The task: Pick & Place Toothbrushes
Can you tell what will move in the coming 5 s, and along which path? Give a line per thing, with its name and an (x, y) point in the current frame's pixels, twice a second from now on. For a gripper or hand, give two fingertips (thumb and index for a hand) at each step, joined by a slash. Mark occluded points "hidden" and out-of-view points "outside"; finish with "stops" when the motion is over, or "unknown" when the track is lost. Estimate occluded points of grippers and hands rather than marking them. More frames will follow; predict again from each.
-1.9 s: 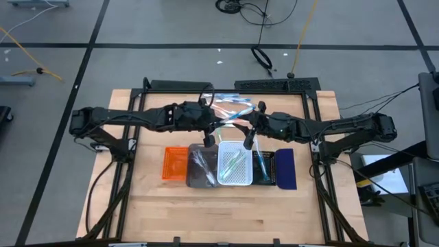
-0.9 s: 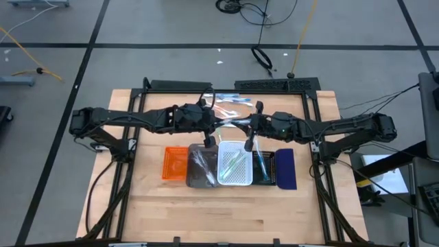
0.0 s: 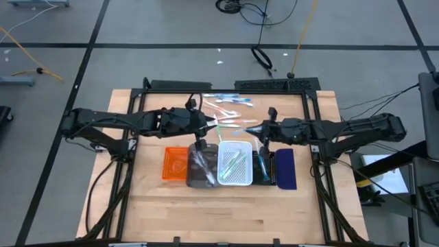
blue toothbrush: (251, 130) (266, 148) (269, 156) (271, 164) (268, 163) stops
robot's left gripper: (215, 120)/(217, 125) (214, 121)/(215, 127) (214, 121)/(215, 127) (213, 122)/(214, 128) (213, 122)/(214, 128) (209, 113)/(211, 119) (210, 103)/(211, 108) (207, 104)/(208, 109) (207, 104)/(207, 108) (206, 103)/(206, 108) (204, 107)/(204, 107)
robot's right gripper: (246, 130)/(247, 130) (263, 150)/(263, 149) (271, 164)/(271, 164) (271, 168)/(271, 167) (269, 169)/(270, 165) (267, 169)/(269, 162) (254, 162)/(254, 156) (249, 158)/(250, 151) stops

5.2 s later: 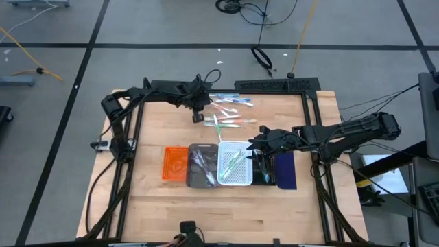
orange toothbrush: (221, 107) (221, 107) (221, 107) (221, 104) (225, 103) (238, 113) (241, 117) (240, 116) (241, 117) (241, 120) (233, 134)
hand on the left: (176, 244)/(180, 238) (185, 237)/(181, 231) (186, 235)/(182, 228) (179, 240)/(182, 233) (182, 246)/(185, 241) outside outside outside outside outside outside
robot's left gripper: (203, 107)/(203, 107) (207, 99)/(208, 103) (206, 101)/(207, 107) (205, 103)/(205, 103) (212, 107)/(212, 107) (225, 119)/(225, 120) (229, 124)/(229, 124) (231, 122)/(231, 123) (231, 124)/(231, 124) (225, 125)/(225, 129) (213, 129)/(212, 136)
robot's right gripper: (246, 157)/(247, 150) (246, 157)/(247, 150) (246, 157)/(247, 150) (246, 157)/(247, 150) (243, 151)/(244, 144) (242, 126)/(244, 121) (244, 119)/(246, 113) (244, 123)/(245, 119) (247, 116)/(247, 116) (245, 119)/(245, 119) (234, 132)/(234, 132)

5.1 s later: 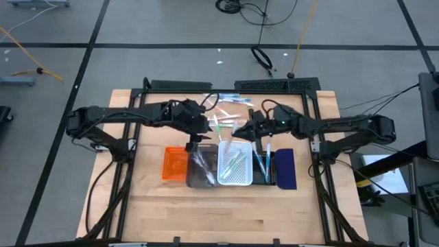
orange toothbrush: (230, 137) (217, 143) (217, 141) (212, 141) (196, 144) (182, 154) (178, 159) stops
robot's left gripper: (212, 131)/(211, 138) (214, 140)/(212, 147) (221, 140)/(219, 147) (221, 141)/(221, 142) (196, 141)/(196, 141) (182, 151)/(182, 151) (178, 157)/(178, 157) (177, 155)/(179, 157) (178, 153)/(182, 158) (184, 141)/(188, 146) (186, 137)/(190, 143)
robot's right gripper: (232, 135)/(232, 135) (219, 138)/(219, 138) (219, 140)/(219, 139) (220, 141)/(219, 139) (222, 146)/(221, 141) (222, 146)/(221, 141) (223, 145)/(222, 140) (229, 124)/(229, 120) (240, 107)/(242, 103) stops

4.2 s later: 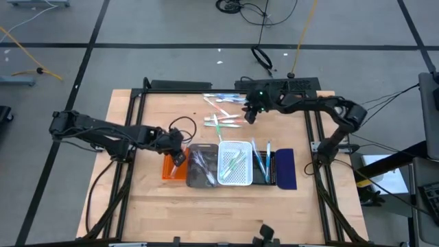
purple toothbrush: (235, 102) (235, 102) (235, 101) (235, 100) (233, 99) (227, 105) (221, 115) (218, 121) (216, 123) (210, 132) (198, 152)
robot's left gripper: (180, 147)/(184, 152) (185, 138)/(189, 144) (186, 137)/(190, 143) (186, 137)/(190, 143) (188, 136)/(192, 142) (202, 122)/(205, 128) (208, 114)/(211, 121) (210, 115)/(212, 123) (211, 121)/(211, 122) (210, 126)/(210, 126) (200, 150)/(200, 150)
robot's right gripper: (241, 108)/(243, 105) (243, 108)/(245, 104) (244, 105)/(246, 101) (245, 106)/(246, 104) (243, 105)/(243, 105) (236, 108)/(236, 108) (226, 120)/(226, 120) (223, 126)/(223, 126) (222, 128)/(222, 128) (224, 129)/(225, 126) (227, 127)/(227, 123)

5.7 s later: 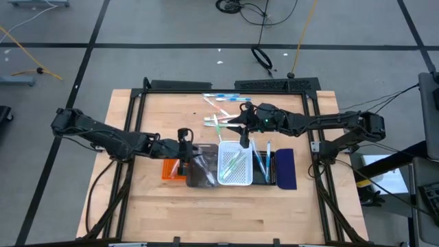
green toothbrush: (222, 125) (222, 125) (222, 125) (222, 125) (222, 125) (222, 125) (222, 120) (221, 114) (223, 109) (226, 107) (227, 108)
orange toothbrush: (237, 121) (237, 121) (237, 121) (237, 121) (237, 121) (237, 121) (237, 117) (237, 112) stops
robot's left gripper: (202, 150)/(202, 154) (201, 153)/(201, 164) (199, 127)/(201, 138) (196, 115)/(199, 124) (206, 116)/(207, 122) (207, 120)/(208, 127) (207, 124)/(207, 125) (204, 121)/(204, 121) (203, 110)/(203, 110) (211, 114)/(211, 114) (212, 117)/(212, 117)
robot's right gripper: (227, 127)/(228, 123) (227, 128)/(228, 123) (228, 128)/(228, 124) (228, 128)/(228, 124) (228, 129)/(229, 124) (229, 130)/(230, 125) (229, 130)/(230, 126) (229, 130)/(230, 126) (228, 126)/(229, 122) (226, 112)/(227, 108) (225, 108)/(226, 104)

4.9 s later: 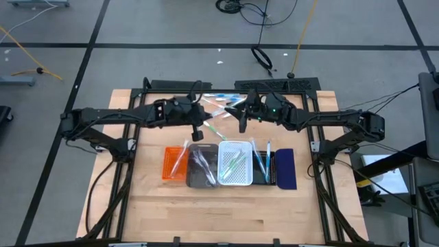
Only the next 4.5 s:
green toothbrush: (227, 108) (228, 110) (233, 122) (239, 150) (235, 161) (234, 163) (234, 165) stops
robot's left gripper: (212, 117)/(212, 117) (212, 116)/(212, 118) (210, 116)/(211, 121) (207, 118)/(208, 123) (207, 118)/(208, 123) (207, 118)/(208, 122) (205, 112)/(206, 116) (208, 118)/(208, 123) (208, 122)/(207, 126) (210, 123)/(208, 127)
robot's right gripper: (225, 108)/(226, 104) (225, 108)/(225, 108) (229, 123)/(229, 123) (239, 148)/(239, 147) (243, 150)/(243, 149) (243, 155)/(243, 148) (239, 157)/(239, 147) (238, 154)/(238, 144) stops

